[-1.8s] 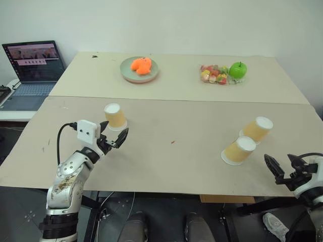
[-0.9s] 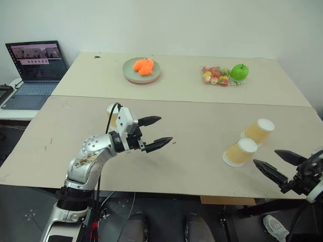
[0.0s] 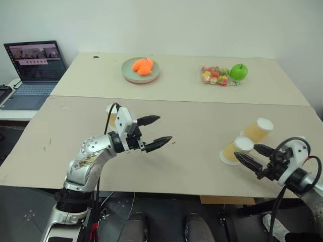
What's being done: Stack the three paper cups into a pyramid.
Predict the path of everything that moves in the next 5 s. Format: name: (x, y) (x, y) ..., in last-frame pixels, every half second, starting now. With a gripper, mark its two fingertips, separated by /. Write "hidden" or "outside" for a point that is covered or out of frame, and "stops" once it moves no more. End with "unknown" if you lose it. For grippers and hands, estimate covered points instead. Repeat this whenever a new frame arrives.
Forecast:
yellow paper cup: (236, 151) (233, 147) (211, 140) (171, 131) (155, 133) stops
left gripper: (160, 117)/(172, 136) (146, 118)/(160, 134) (130, 122)/(146, 136) (119, 129)/(136, 142) (119, 129)/(136, 141) (126, 126)/(143, 138) (142, 116)/(156, 133) (160, 109)/(171, 131) (170, 108)/(180, 132) (166, 108)/(178, 130) (156, 106)/(170, 127)
right gripper: (234, 153)/(253, 146) (228, 144)/(246, 137) (204, 134)/(219, 126) (164, 128)/(175, 116) (148, 132)/(157, 118) (165, 113)/(173, 105) (223, 127)/(238, 122) (260, 133)/(279, 131) (261, 131)/(280, 130) (253, 126)/(273, 125) (248, 120)/(265, 117)

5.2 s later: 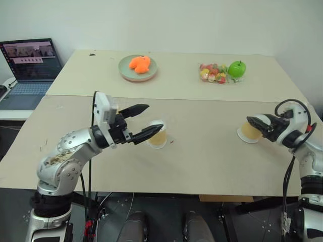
yellow paper cup: (253, 129) (232, 117) (190, 131) (180, 132) (176, 133) stops
left gripper: (149, 105)/(164, 125) (139, 106)/(154, 124) (131, 112)/(147, 129) (130, 111)/(147, 128) (129, 110)/(147, 127) (130, 109)/(147, 125) (113, 95)/(131, 102) (90, 113)/(110, 115) (97, 110)/(115, 113) (100, 105)/(118, 109) (105, 104)/(123, 109)
right gripper: (247, 117)/(261, 114) (224, 107)/(237, 101) (181, 126)/(186, 115) (172, 128)/(176, 117) (168, 129)/(172, 118) (167, 132)/(172, 118) (198, 119)/(203, 110) (199, 127)/(206, 116) (204, 125)/(213, 114) (207, 125)/(218, 114) (210, 125)/(220, 114)

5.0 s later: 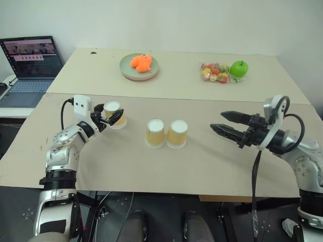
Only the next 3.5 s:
yellow paper cup: (115, 116) (114, 112) (145, 97) (163, 95) (167, 114) (167, 117) stops
left gripper: (105, 104)/(124, 109) (104, 102)/(120, 105) (137, 84)/(150, 94) (156, 80)/(165, 92) (165, 98)/(171, 112) (167, 97)/(175, 116) (168, 90)/(174, 104) (133, 72)/(146, 78)
right gripper: (210, 125)/(221, 113) (210, 125)/(221, 114) (214, 136)/(223, 122) (207, 144)/(214, 124) stops

